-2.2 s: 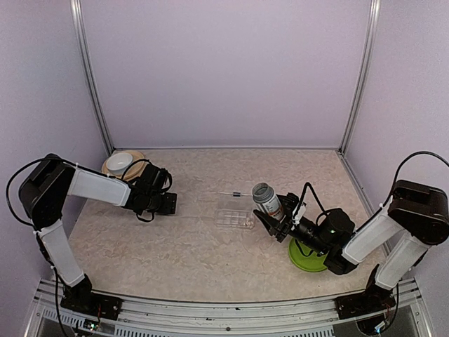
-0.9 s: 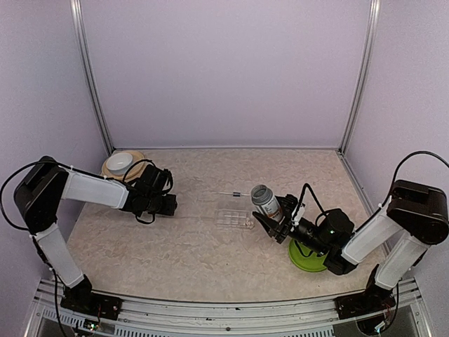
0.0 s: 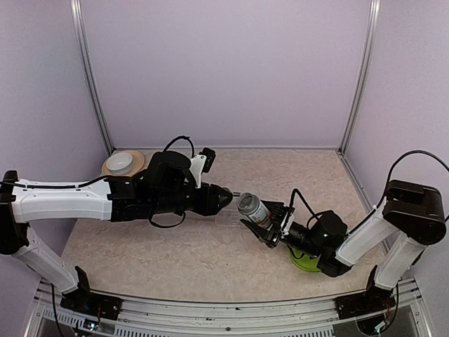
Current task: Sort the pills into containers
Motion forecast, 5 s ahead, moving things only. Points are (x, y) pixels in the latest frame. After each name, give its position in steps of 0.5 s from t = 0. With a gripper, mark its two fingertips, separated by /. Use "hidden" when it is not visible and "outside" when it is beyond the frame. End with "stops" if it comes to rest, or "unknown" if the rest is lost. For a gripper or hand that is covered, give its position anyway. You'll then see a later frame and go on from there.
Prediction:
orange-labelled pill bottle: (255, 211) (255, 211) (256, 209) (257, 209) (256, 208) (253, 207) (249, 207) (249, 204) (245, 204) (242, 204) (241, 207)
grey bottle cap: (224, 194) (229, 192) (227, 184) (241, 194) (244, 194) (242, 194) (235, 196) (237, 192) (235, 191) (232, 190) (229, 193)
robot's left gripper: (216, 193)/(230, 197) (222, 191)/(236, 194) (220, 181)/(234, 184) (233, 191)/(245, 194) (239, 193)/(251, 195) (228, 192)/(242, 193) (226, 196)/(239, 195) (230, 189)/(243, 189) (228, 188)/(241, 190) (226, 185)/(238, 189) (223, 188)/(235, 195)
robot's right gripper: (242, 220)/(252, 202) (242, 219)/(253, 201) (243, 216)/(255, 200) (243, 216)/(255, 200) (242, 215)/(254, 198) (238, 210)/(251, 197) (239, 212)/(252, 198) (239, 207)/(254, 194) (234, 211)/(249, 197) (228, 213)/(241, 197) (226, 219)/(236, 203)

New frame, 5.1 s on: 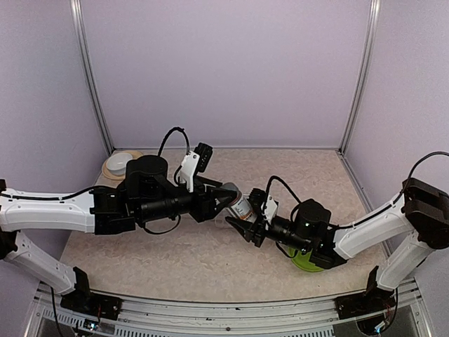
orange-labelled pill bottle: (241, 207) (240, 211) (239, 217) (236, 224) (232, 220) (232, 210) (238, 201) (238, 199) (235, 199) (229, 200) (223, 204)
grey bottle cap: (229, 194) (227, 197) (225, 206) (222, 214) (218, 212) (219, 200) (228, 187) (228, 185) (226, 185) (220, 186) (214, 190)
robot's left gripper: (223, 188)/(235, 196) (224, 190)/(234, 201) (222, 200)/(229, 214) (221, 206)/(225, 223) (219, 203)/(226, 229) (209, 188)/(224, 214) (213, 181)/(231, 189) (216, 179)/(235, 183) (217, 177)/(236, 180) (218, 178)/(237, 180) (215, 173)/(234, 176)
robot's right gripper: (226, 219)/(236, 203) (226, 223)/(233, 206) (225, 234)/(229, 216) (224, 241)/(224, 222) (221, 238)/(220, 220) (220, 225)/(222, 208) (224, 214)/(230, 199) (224, 210)/(232, 195) (222, 212)/(229, 197) (214, 216)/(221, 200) (208, 215)/(215, 200)

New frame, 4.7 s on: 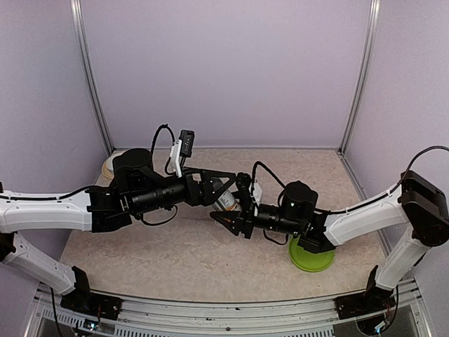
orange-labelled pill bottle: (226, 200) (221, 207) (236, 200) (238, 199) (234, 201) (233, 201) (234, 201) (237, 200) (236, 198) (228, 199) (224, 202)
grey bottle cap: (216, 187) (211, 194) (226, 187) (229, 185) (224, 186) (223, 186) (224, 187) (227, 186) (226, 185) (218, 186) (214, 190)
robot's left gripper: (217, 175)/(236, 178) (216, 173)/(234, 176) (212, 171)/(229, 173) (216, 180)/(235, 182) (219, 181)/(237, 183) (219, 180)/(237, 182) (216, 178)/(234, 180) (216, 182)/(236, 183) (217, 184)/(237, 186) (214, 181)/(234, 182) (207, 179)/(229, 176)
robot's right gripper: (211, 215)/(218, 200) (208, 220)/(213, 204) (223, 214)/(230, 199) (224, 212)/(231, 198) (219, 212)/(226, 197) (211, 219)/(216, 204) (222, 213)/(229, 199) (225, 214)/(232, 200) (223, 210)/(230, 196) (210, 214)/(217, 199) (211, 219)/(217, 203)

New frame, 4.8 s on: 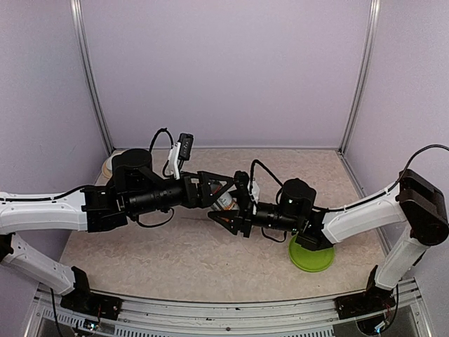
orange-labelled pill bottle: (224, 201) (224, 204) (228, 204) (228, 203) (229, 203) (233, 207) (237, 211) (236, 205) stops
grey bottle cap: (214, 188) (213, 192) (216, 191) (217, 191) (218, 189) (220, 190) (223, 193) stops
robot's left gripper: (213, 180)/(233, 181) (202, 183)/(224, 178) (204, 189)/(223, 184) (210, 192)/(223, 190) (211, 189)/(221, 189) (217, 186)/(222, 193) (218, 190)/(221, 209) (217, 183)/(229, 184) (216, 192)/(228, 190) (220, 191)/(228, 190) (223, 191)/(229, 194)
robot's right gripper: (209, 215)/(215, 200) (213, 218)/(221, 203) (216, 217)/(224, 202) (217, 218)/(226, 203) (215, 218)/(223, 204) (219, 223)/(220, 212) (230, 227)/(227, 216) (225, 224)/(233, 207) (225, 221)/(235, 204) (226, 220)/(236, 203) (229, 223)/(237, 208)

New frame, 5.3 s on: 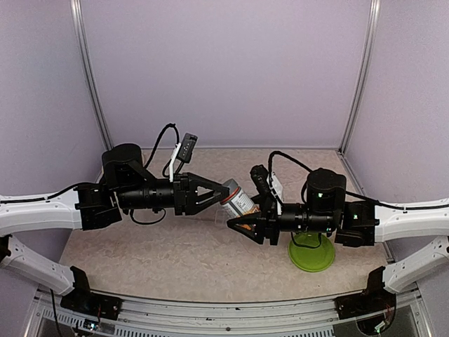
orange-labelled pill bottle: (239, 205) (237, 207) (235, 205) (232, 202) (202, 196) (169, 190) (146, 188) (149, 182) (157, 180) stops
grey bottle cap: (227, 190) (226, 193) (223, 191) (220, 188) (191, 182) (161, 178) hidden hidden hidden hidden hidden
robot's left gripper: (223, 188)/(228, 193) (221, 185)/(228, 192) (224, 188)/(229, 192) (218, 184)/(224, 187) (187, 182)/(199, 183) (153, 176)/(166, 175) (131, 176)/(146, 175) (138, 170)/(151, 169) (148, 168)/(161, 168) (145, 162)/(168, 162) (165, 171)/(191, 173)
robot's right gripper: (228, 224)/(235, 209) (226, 226)/(233, 212) (226, 225)/(233, 211) (225, 223)/(239, 200) (240, 205)/(260, 185) (254, 204)/(278, 188) (257, 206)/(280, 191) (258, 207)/(282, 193) (261, 209)/(286, 196) (262, 198)/(289, 188) (263, 182)/(289, 173)

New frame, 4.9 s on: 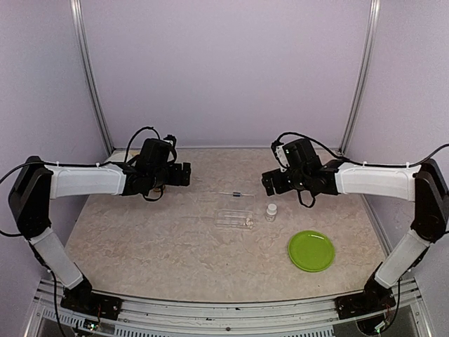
robot's left gripper: (163, 169)/(189, 171) (172, 187)/(198, 191) (169, 187)/(196, 190) (166, 190)/(193, 194) (164, 192)/(191, 195) (166, 196)/(193, 199) (166, 199)/(193, 202) (165, 197)/(193, 200) (168, 195)/(196, 199) (168, 191)/(195, 195) (169, 190)/(196, 194)
robot's right gripper: (263, 182)/(289, 173) (261, 190)/(283, 178) (255, 199)/(276, 186) (237, 197)/(257, 184) (242, 202)/(261, 188) (253, 195)/(274, 180) (243, 200)/(261, 185) (230, 202)/(247, 187) (249, 202)/(269, 188) (263, 206)/(286, 197) (266, 212)/(286, 205)

